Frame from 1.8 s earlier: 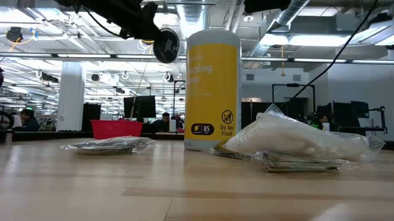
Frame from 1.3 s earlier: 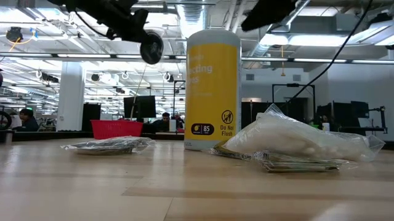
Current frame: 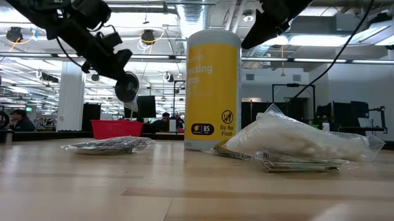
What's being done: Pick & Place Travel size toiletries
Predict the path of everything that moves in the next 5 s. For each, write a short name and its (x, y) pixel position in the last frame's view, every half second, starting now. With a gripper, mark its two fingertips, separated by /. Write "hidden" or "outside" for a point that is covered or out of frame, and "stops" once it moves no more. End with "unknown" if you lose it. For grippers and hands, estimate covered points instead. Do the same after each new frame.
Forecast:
round black mirror in plastic wrap: (127, 88) (127, 96) (128, 105) (129, 110) (128, 112) (126, 118) (125, 127) stops
robot's left gripper: (127, 81)/(128, 81) (123, 90)/(124, 90) (125, 97)/(126, 97) (126, 106)/(128, 106) (124, 105)/(131, 105) (123, 104)/(132, 103) (138, 83)/(144, 79) (148, 92)/(150, 86) (139, 113)/(141, 109) (132, 128)/(136, 127) (131, 128)/(136, 127)

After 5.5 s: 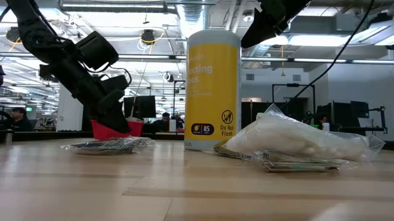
round black mirror in plastic wrap: (125, 143) (125, 143) (129, 141) (129, 140) (134, 124) (132, 97) (124, 96) (123, 100) (124, 104) (125, 108) (126, 113)
robot's left gripper: (126, 133)/(129, 133) (125, 134)/(129, 133) (132, 142)/(137, 142) (136, 142)/(136, 142) (144, 117)/(144, 117) (138, 91)/(138, 91) (124, 86)/(124, 86) (113, 89)/(113, 89) (117, 94)/(117, 94) (120, 101)/(120, 101) (121, 101)/(121, 101)

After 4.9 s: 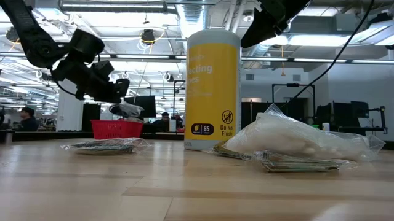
round black mirror in plastic wrap: (126, 110) (126, 125) stops
round black mirror in plastic wrap: (104, 147) (104, 147) (104, 147) (104, 147) (104, 147) (104, 147) (104, 147) (105, 147) (106, 147) (102, 147) (105, 135)
robot's left gripper: (121, 101)/(121, 101) (119, 101)/(123, 101) (138, 95)/(141, 93) (152, 86)/(152, 82) (135, 97)/(132, 93) (126, 113)/(122, 110) (126, 133)/(121, 129) (125, 144)/(119, 140) (123, 149)/(117, 145) (120, 150)/(114, 148) (113, 150)/(113, 150)

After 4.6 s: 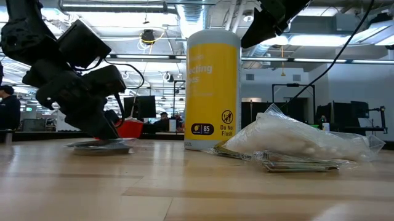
round black mirror in plastic wrap: (102, 147) (105, 132) (119, 111) (132, 90) (134, 88) (128, 97) (122, 107) (121, 115) (122, 118) (125, 120) (125, 120)
robot's left gripper: (116, 150)/(112, 149) (114, 149)/(114, 149) (138, 97)/(138, 97) (138, 68)/(138, 68) (122, 70)/(122, 70) (117, 82)/(117, 82) (116, 97)/(116, 97) (116, 107)/(116, 107) (113, 108)/(114, 108) (111, 107)/(118, 108) (128, 100)/(133, 99)

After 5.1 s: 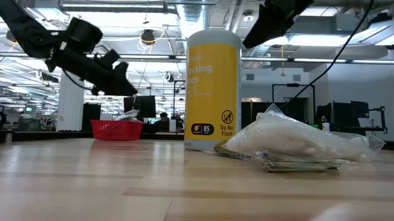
robot's left gripper: (134, 95)/(138, 93) (145, 76)/(147, 73) (147, 72)/(149, 68) stops
robot's right gripper: (244, 46)/(246, 48) (272, 74)/(272, 75) (265, 100)/(265, 100) (256, 134)/(255, 131) (254, 147)/(252, 142) (255, 147)/(254, 143) (256, 144)/(255, 140) (255, 146)/(254, 144) (253, 142)/(252, 140) (253, 142)/(254, 140) (255, 144)/(255, 141)

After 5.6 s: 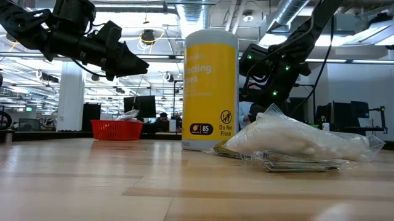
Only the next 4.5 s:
small plastic-wrapped toiletry: hidden hidden (241, 117) hidden (200, 33) (192, 9) hidden hidden hidden (183, 4)
robot's left gripper: (148, 71)/(149, 67) (147, 71)/(149, 67) (148, 71)/(149, 67) (148, 69)/(150, 65) (152, 46)/(153, 40) (150, 10)/(148, 1) outside outside outside outside
robot's right gripper: (254, 153)/(255, 152) (251, 144)/(251, 143) (241, 122)/(242, 122) (222, 73)/(223, 74) (199, 31)/(200, 33) outside outside outside outside outside

